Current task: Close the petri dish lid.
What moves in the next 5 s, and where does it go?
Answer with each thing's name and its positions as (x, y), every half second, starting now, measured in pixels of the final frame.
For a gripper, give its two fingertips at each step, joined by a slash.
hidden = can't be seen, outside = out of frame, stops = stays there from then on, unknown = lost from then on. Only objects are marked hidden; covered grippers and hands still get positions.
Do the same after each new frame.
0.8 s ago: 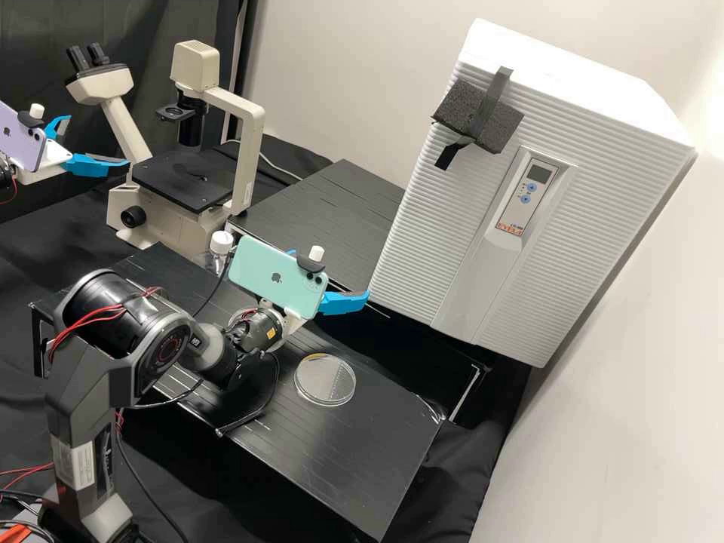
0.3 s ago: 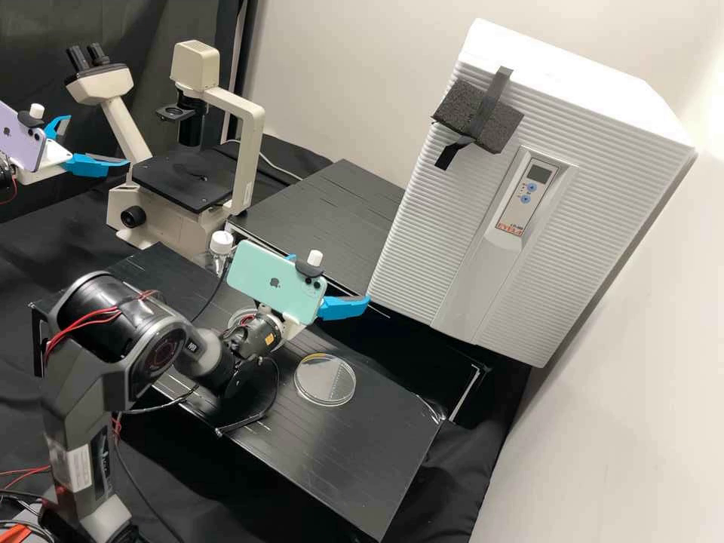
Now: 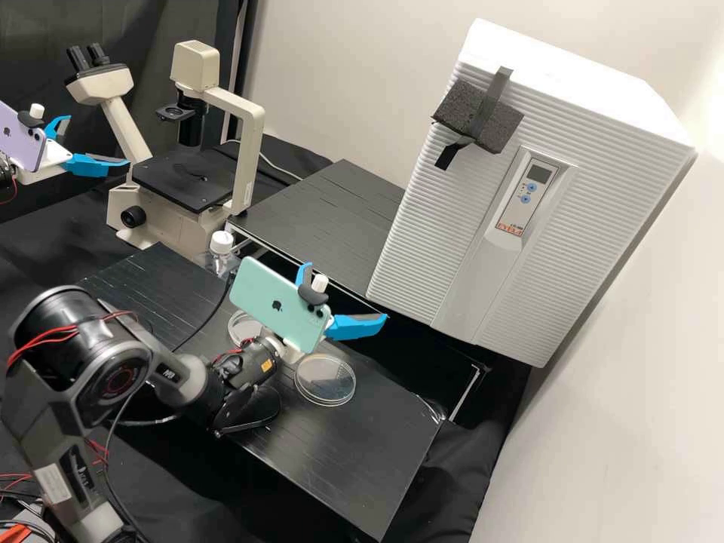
clear petri dish lid: (325, 379) (325, 379) (325, 379) (325, 379) (325, 379) (325, 379) (325, 379) (325, 379) (324, 378) (325, 378) (314, 366)
robot's right gripper: (380, 324)/(307, 271) (385, 373)/(315, 311) (373, 393)/(303, 328) (368, 402)/(298, 339) (374, 414)/(306, 348) (368, 402)/(296, 343) (368, 406)/(298, 346) (364, 396)/(308, 349) (363, 396)/(307, 349) (363, 395)/(306, 348) (367, 392)/(311, 336)

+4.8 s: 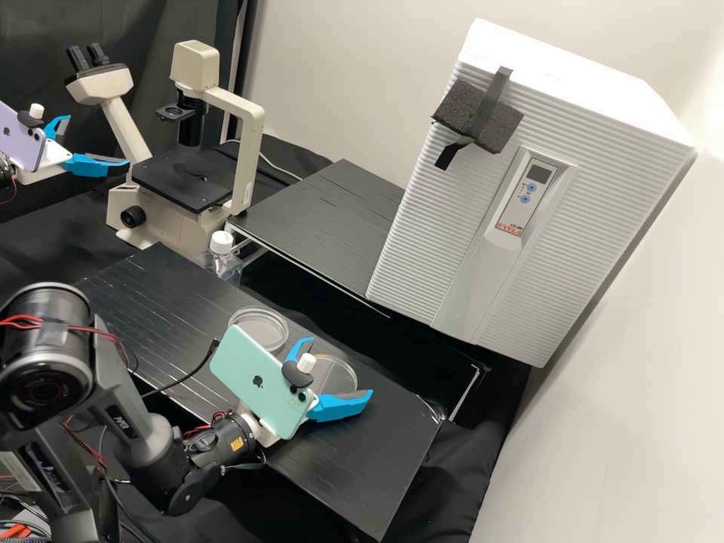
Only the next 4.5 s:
clear petri dish lid: (327, 380) (295, 345) (264, 309) (251, 312) (258, 324) (259, 325) (258, 325) (257, 326) (263, 331) (265, 332)
robot's right gripper: (365, 399)/(310, 348) (339, 344)/(273, 300) (302, 304)/(231, 277) (291, 310)/(222, 289) (298, 319)/(229, 299) (291, 314)/(221, 292) (284, 317)/(215, 296) (297, 326)/(230, 301) (313, 337)/(229, 306) (313, 339)/(229, 305)

